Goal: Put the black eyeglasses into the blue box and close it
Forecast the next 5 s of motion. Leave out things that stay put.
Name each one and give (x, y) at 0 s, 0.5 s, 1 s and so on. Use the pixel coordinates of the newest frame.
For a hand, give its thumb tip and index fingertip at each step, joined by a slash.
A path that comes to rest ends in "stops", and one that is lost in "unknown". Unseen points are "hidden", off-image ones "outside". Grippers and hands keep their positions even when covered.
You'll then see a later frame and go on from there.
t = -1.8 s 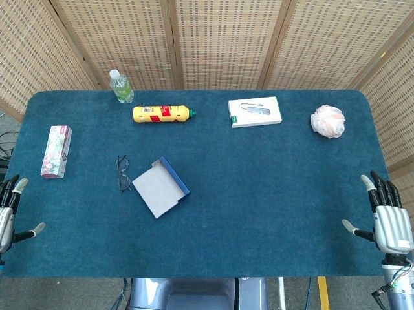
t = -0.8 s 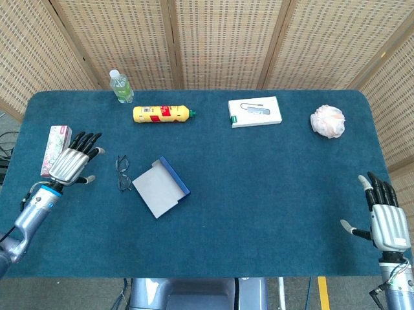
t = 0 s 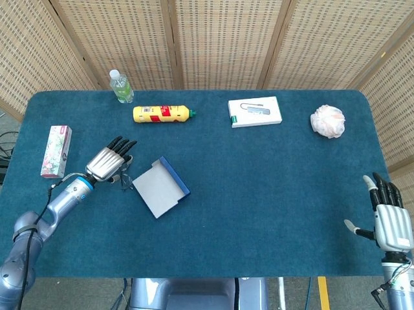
black eyeglasses: (125, 173) (125, 173) (121, 171) (113, 166) (112, 159) (141, 172) (155, 181) (163, 183) stops
left robot hand: (118, 178)/(131, 160) (119, 176)/(128, 163) (118, 172)/(124, 164) (110, 165)/(115, 157) (108, 157)/(114, 147) (136, 170)/(143, 160) (150, 180)/(157, 171) (156, 184)/(165, 171) (156, 186)/(170, 163) (148, 192)/(163, 168) (136, 203)/(147, 186)

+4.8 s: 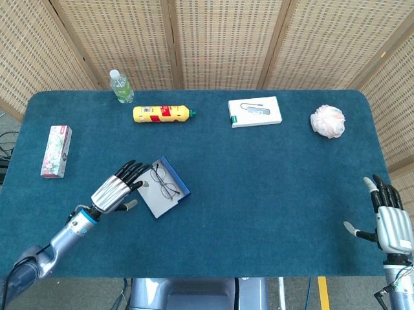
black eyeglasses: (164, 182) (164, 182) (164, 182) (165, 181) (166, 180) (166, 180) (167, 180) (162, 182) (156, 185) (158, 186) (167, 178)
left robot hand: (136, 201)/(148, 185) (136, 207)/(145, 190) (140, 204)/(149, 188) (144, 200)/(153, 186) (144, 194)/(152, 184) (148, 191)/(155, 182) (150, 191)/(156, 183) (146, 191)/(152, 185) (140, 192)/(145, 186) (147, 190)/(153, 182) (154, 185)/(159, 177)

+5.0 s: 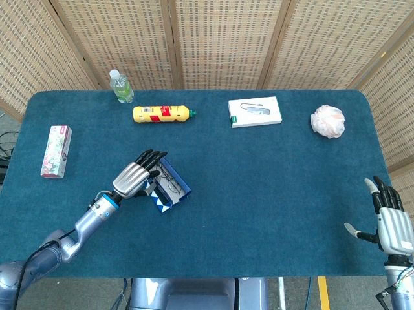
black eyeglasses: (167, 178) (163, 184) (157, 195) (158, 196) hidden hidden hidden hidden hidden hidden hidden
blue folding glasses box: (168, 181) (164, 185) (160, 196) (160, 197) (161, 197) (161, 197) (161, 197) (161, 197) (160, 198) (159, 196) (159, 191)
left robot hand: (155, 185)/(160, 176) (150, 191)/(155, 184) (145, 198)/(151, 190) (149, 195)/(155, 187) (152, 194)/(159, 182) (152, 193)/(168, 167) (145, 204)/(169, 174) (150, 210)/(177, 180) (155, 208)/(172, 191) (156, 206)/(169, 189) (154, 200)/(176, 171)

